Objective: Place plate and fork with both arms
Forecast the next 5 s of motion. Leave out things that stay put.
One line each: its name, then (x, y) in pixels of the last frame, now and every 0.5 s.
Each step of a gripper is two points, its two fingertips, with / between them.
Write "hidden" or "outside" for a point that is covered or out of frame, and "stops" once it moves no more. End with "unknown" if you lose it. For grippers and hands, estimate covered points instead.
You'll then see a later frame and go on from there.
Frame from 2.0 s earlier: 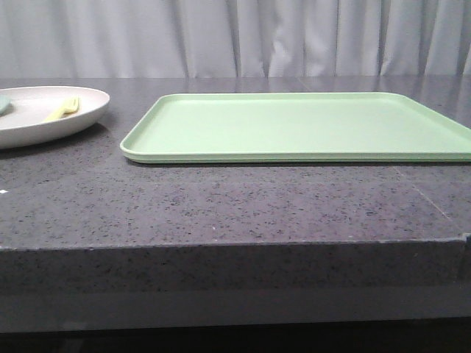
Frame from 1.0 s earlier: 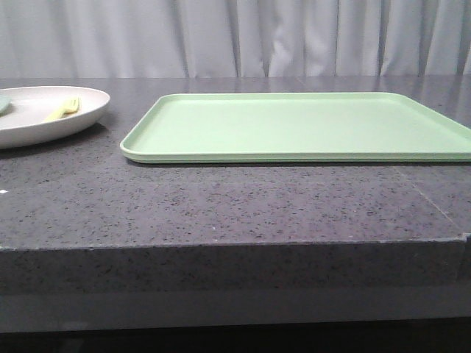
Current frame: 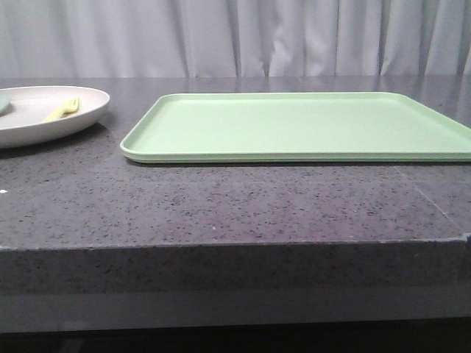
pale pink plate: (29, 116) (29, 116) (29, 116) (29, 116) (29, 116) (29, 116) (29, 116) (29, 116) (29, 116) (28, 115) (39, 108)
pale green spoon: (1, 105) (1, 105) (1, 105) (1, 105) (1, 105) (1, 105) (1, 105) (1, 105) (1, 105) (0, 103) (6, 92)

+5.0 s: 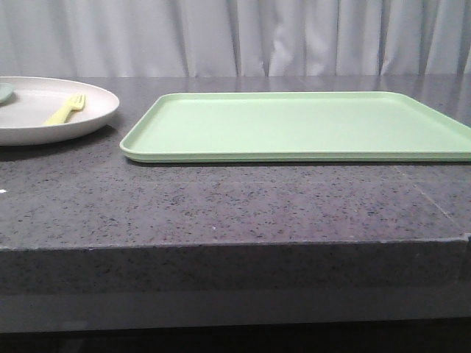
pale pink plate: (35, 111) (105, 60) (200, 70) (286, 106) (288, 113) stops
yellow fork: (65, 111) (156, 59) (243, 70) (317, 109) (319, 114) stops
pale green spoon: (2, 94) (70, 49) (157, 61) (237, 97) (241, 106) stops
robot's left gripper: outside (8, 48)/(10, 47) (142, 46)/(144, 45) (196, 100)/(198, 99) (190, 108)/(207, 99) (170, 51)/(204, 39) outside outside outside outside outside
robot's right gripper: outside outside outside outside outside outside outside outside (395, 19)/(459, 18) (317, 59)/(370, 57) (311, 93)/(354, 92)

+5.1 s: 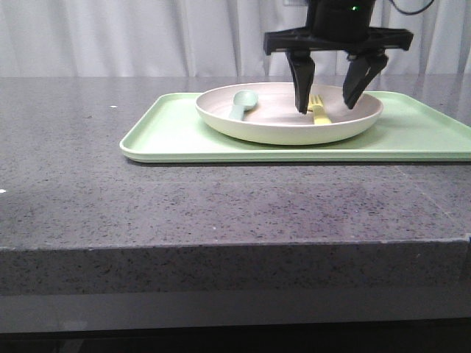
yellow fork: (319, 114) (318, 114) (315, 114) (321, 111) (318, 55) (394, 67) (422, 106) (414, 123) stops
robot's right gripper: (311, 99)/(348, 98) (310, 106)/(335, 106) (313, 107)/(325, 107) (316, 101)/(328, 101) (309, 45)/(321, 45) (383, 55)/(395, 56) (419, 97)/(432, 98) (394, 111)/(424, 114) (400, 13)/(437, 16) outside outside

